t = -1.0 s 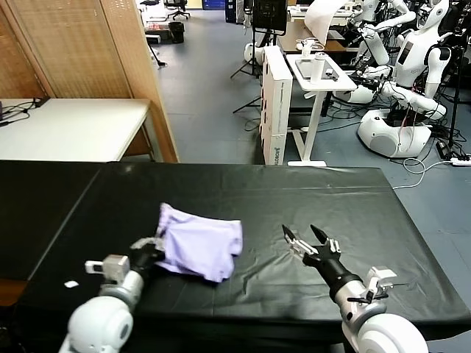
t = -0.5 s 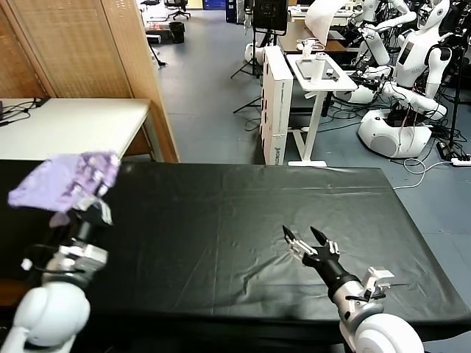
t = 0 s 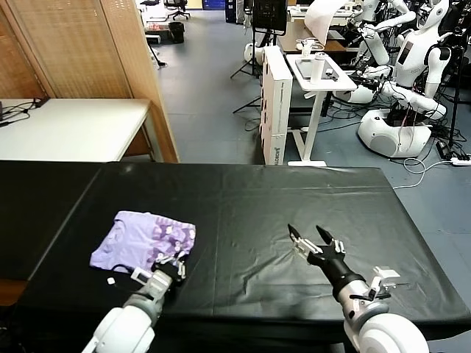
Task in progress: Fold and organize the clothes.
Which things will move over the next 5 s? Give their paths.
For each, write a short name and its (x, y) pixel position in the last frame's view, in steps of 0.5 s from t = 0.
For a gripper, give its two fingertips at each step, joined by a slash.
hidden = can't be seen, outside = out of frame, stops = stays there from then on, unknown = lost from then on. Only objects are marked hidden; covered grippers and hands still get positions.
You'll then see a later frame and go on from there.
folded lavender patterned shirt: (144, 242) (174, 244) (203, 240) (227, 239) (231, 239) (235, 241) stops
robot's left gripper: (190, 252)/(193, 254) (220, 236)/(223, 238) (251, 233)/(255, 234) (271, 234)/(274, 235) (270, 219)/(286, 222) (230, 212)/(258, 222) (190, 223)/(218, 236) (182, 237)/(209, 251) (174, 235)/(200, 249) (174, 219)/(202, 230) (160, 199)/(194, 206)
robot's right gripper: (317, 224)/(289, 221) (313, 226)/(284, 224) (324, 237)/(294, 235) (331, 243)/(300, 240) (334, 241)/(303, 240) (322, 238)/(291, 244) (308, 221)/(279, 233) (302, 211)/(276, 221) (301, 215)/(277, 227) (304, 211)/(279, 222) (337, 194)/(305, 198)

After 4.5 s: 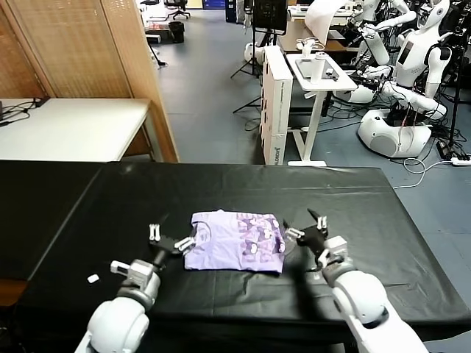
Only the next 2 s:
robot's left gripper: (174, 219)/(202, 230) (160, 199)/(194, 206) (152, 222)/(187, 228) (136, 232)/(171, 235) (147, 234)/(182, 241)
robot's right gripper: (304, 211)/(279, 222) (337, 194)/(305, 198) (369, 220)/(332, 224) (376, 234)/(337, 238) (383, 238)/(343, 243)

